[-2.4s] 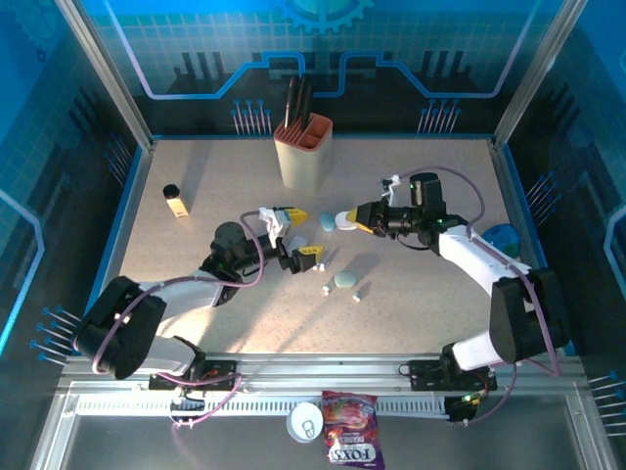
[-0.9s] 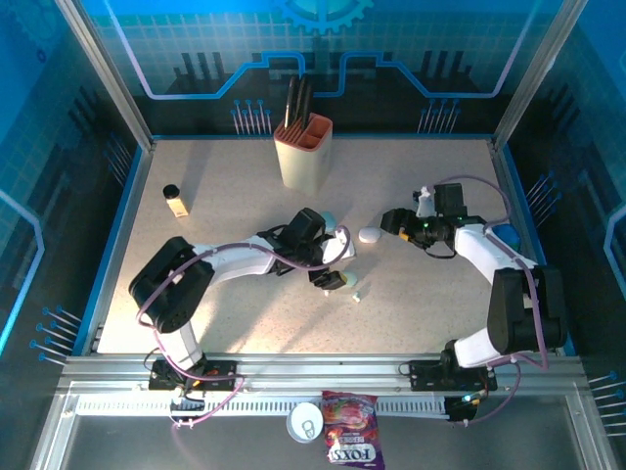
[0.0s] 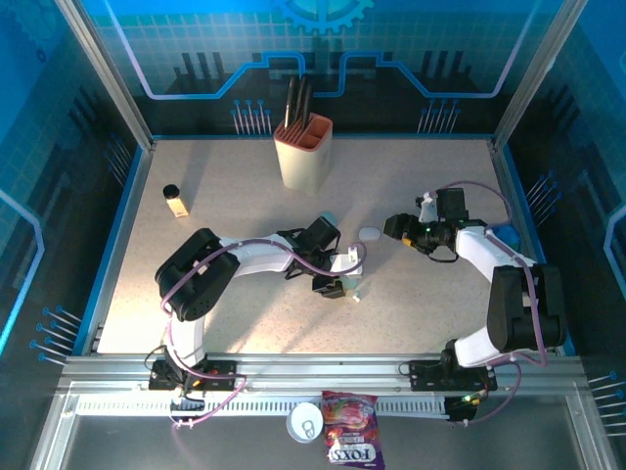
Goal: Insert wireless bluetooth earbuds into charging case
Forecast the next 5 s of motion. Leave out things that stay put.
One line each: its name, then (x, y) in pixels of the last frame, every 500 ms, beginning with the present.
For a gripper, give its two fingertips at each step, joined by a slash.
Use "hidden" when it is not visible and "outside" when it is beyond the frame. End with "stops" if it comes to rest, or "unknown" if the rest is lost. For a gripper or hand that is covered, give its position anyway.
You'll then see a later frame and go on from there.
mint green earbud case: (346, 281) (348, 277) (352, 262) (353, 253) (353, 244) (351, 234) (348, 228) (345, 228) stops
robot's left gripper: (345, 275)/(345, 291) (346, 272)/(347, 284) (351, 256)/(353, 268) (354, 248)/(357, 261) (342, 238)/(352, 267) (335, 221)/(349, 251) (342, 217)/(352, 243) (345, 222)/(350, 243) (345, 225)/(349, 240) stops
robot's right gripper: (388, 228)/(406, 238) (384, 231)/(400, 241) (361, 249)/(371, 258) (358, 253)/(362, 257) (360, 248)/(362, 251) (359, 231)/(359, 236) (356, 224)/(354, 228) (354, 225)/(352, 230) (353, 226)/(351, 231) (352, 227)/(351, 231) (354, 218)/(359, 226)

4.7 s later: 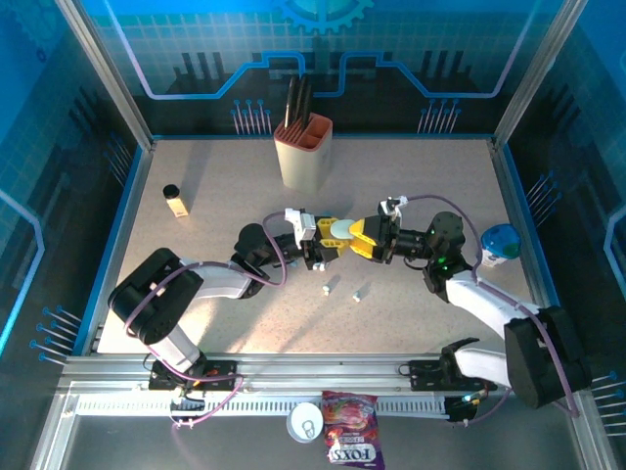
mint green earbud case: (343, 229) (340, 232) (337, 236) (335, 239) (322, 234) (321, 234) (319, 233) (318, 232) (318, 231) (314, 227) (306, 219)
robot's left gripper: (345, 226)/(348, 238) (339, 232)/(342, 244) (338, 236)/(341, 247) (336, 239)/(338, 250) (320, 231)/(324, 241) (321, 232)/(324, 242) (320, 232)/(323, 242) (320, 234)/(323, 245) (320, 234)/(323, 244) (317, 229)/(321, 239) (306, 220)/(311, 229)
robot's right gripper: (352, 225)/(350, 236) (344, 222)/(363, 212) (339, 241)/(358, 217) (351, 218)/(373, 200) (359, 225)/(383, 213) (330, 239)/(350, 217) (328, 233)/(349, 212) (328, 221)/(350, 204) (330, 218)/(352, 202) (353, 230)/(376, 222) (343, 270)/(357, 269)

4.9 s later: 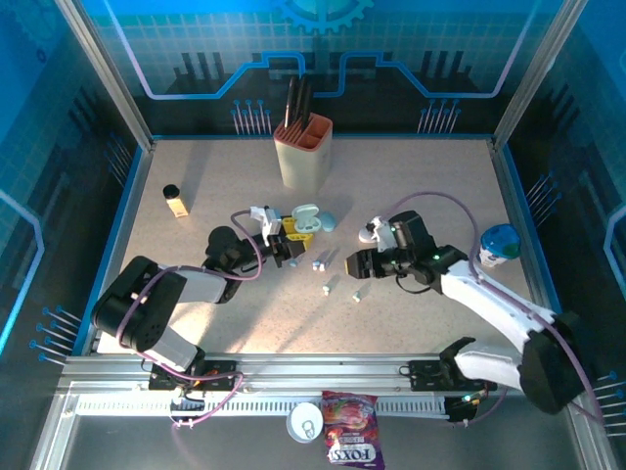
mint green earbud case: (306, 219) (304, 217) (305, 218) (307, 218) (307, 218) (313, 220) (322, 224) (331, 227) (334, 230) hidden (335, 230)
robot's left gripper: (308, 222)/(313, 232) (306, 219)/(310, 229) (307, 221)/(311, 231) (309, 221)/(313, 231) (309, 221)/(313, 231) (309, 222)/(313, 231) (317, 226)/(323, 235) (330, 229)/(336, 238) (335, 234)/(341, 243) stops
robot's right gripper: (348, 260)/(365, 258) (327, 277)/(339, 277) (322, 282)/(333, 282) (322, 283)/(330, 283) (324, 286)/(328, 286) (352, 266)/(357, 266) (375, 258)/(380, 259) (351, 231)/(355, 231) (337, 226)/(340, 226) (333, 229)/(336, 229) (328, 229)/(342, 228)

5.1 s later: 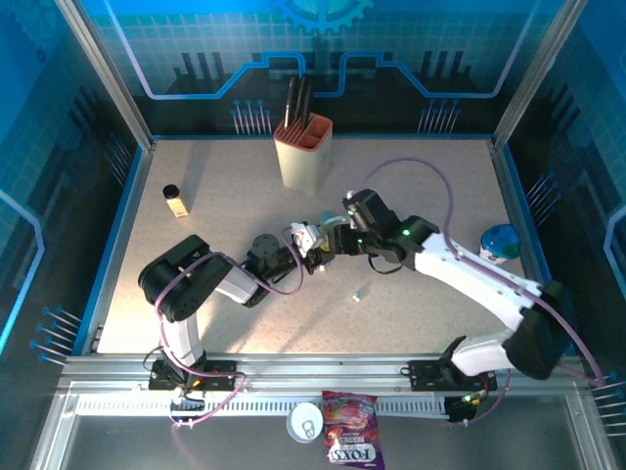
mint green earbud case: (335, 230) (314, 222) (307, 222) stops
robot's left gripper: (334, 231)/(340, 240) (314, 224)/(321, 232) (306, 224)/(313, 232) stops
robot's right gripper: (335, 232)/(353, 231) (356, 263)/(375, 263) (357, 297)/(371, 295) (346, 289)/(360, 286) (351, 290)/(362, 288) (356, 291)/(362, 289) (353, 288)/(358, 286) (343, 287)/(349, 284) (339, 287)/(349, 282) (339, 289)/(349, 283) (345, 288)/(351, 285)

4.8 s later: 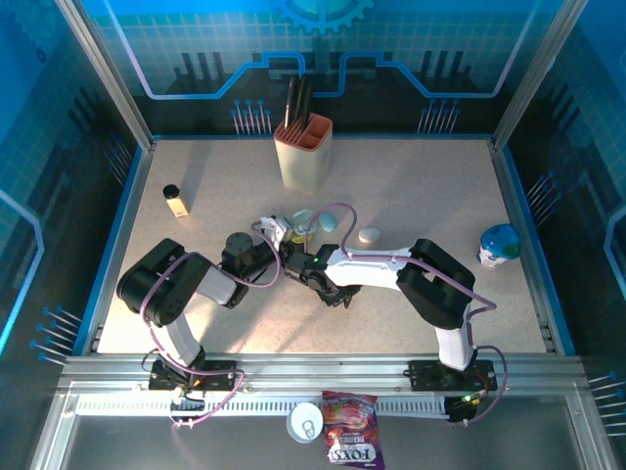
mint green earbud case: (304, 223) (306, 226) (313, 239) (317, 249) (318, 252) (318, 252) (317, 253) (318, 253) (320, 247) (321, 243) (343, 237)
mint green earbud: (299, 230) (301, 232) (307, 245) (310, 255) (311, 257) (311, 257) (311, 258) hidden hidden hidden hidden
robot's left gripper: (303, 226)/(310, 234) (303, 226)/(310, 234) (312, 239)/(317, 249) (318, 251)/(321, 261) (319, 253)/(321, 264) (319, 254)/(321, 265) (320, 254)/(321, 265) (320, 252)/(322, 262) (322, 242)/(324, 253) (323, 241)/(325, 251) (322, 231)/(328, 259)
robot's right gripper: (342, 289)/(350, 284) (347, 287)/(350, 285) (341, 258)/(345, 257) (326, 249)/(328, 248) (325, 250)/(327, 249) (325, 250)/(328, 248) (328, 241)/(345, 235) (319, 244)/(328, 239) (329, 237)/(341, 241) (324, 242)/(328, 247) (341, 239)/(344, 242)

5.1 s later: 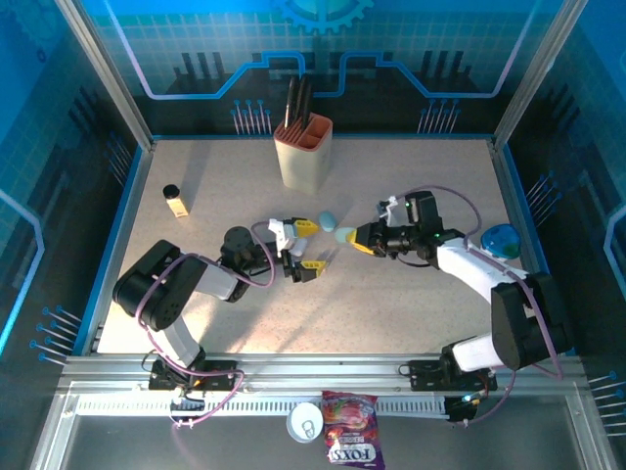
mint green earbud case: (346, 236) (387, 254) (399, 258) stops
light blue earbud case: (327, 221) (327, 221) (327, 221) (327, 221) hidden hidden hidden (327, 219) (327, 249) (323, 258) (322, 260)
robot's left gripper: (319, 228)/(327, 260) (304, 225)/(319, 254) (286, 213)/(311, 233) (261, 215)/(291, 223) (241, 227)/(272, 226) (238, 231)/(269, 230) (248, 228)/(278, 232) (298, 231)/(312, 258) (321, 253)/(323, 286) (324, 259)/(324, 283) (324, 259)/(325, 279)
robot's right gripper: (352, 237)/(356, 240) (392, 255)/(397, 258) (403, 249)/(422, 260) (350, 229)/(375, 225) (320, 223)/(343, 211) (323, 226)/(336, 219) (326, 228)/(335, 221) (332, 229)/(337, 218) (331, 254)/(332, 242) (329, 263)/(329, 251) (327, 266)/(327, 255)

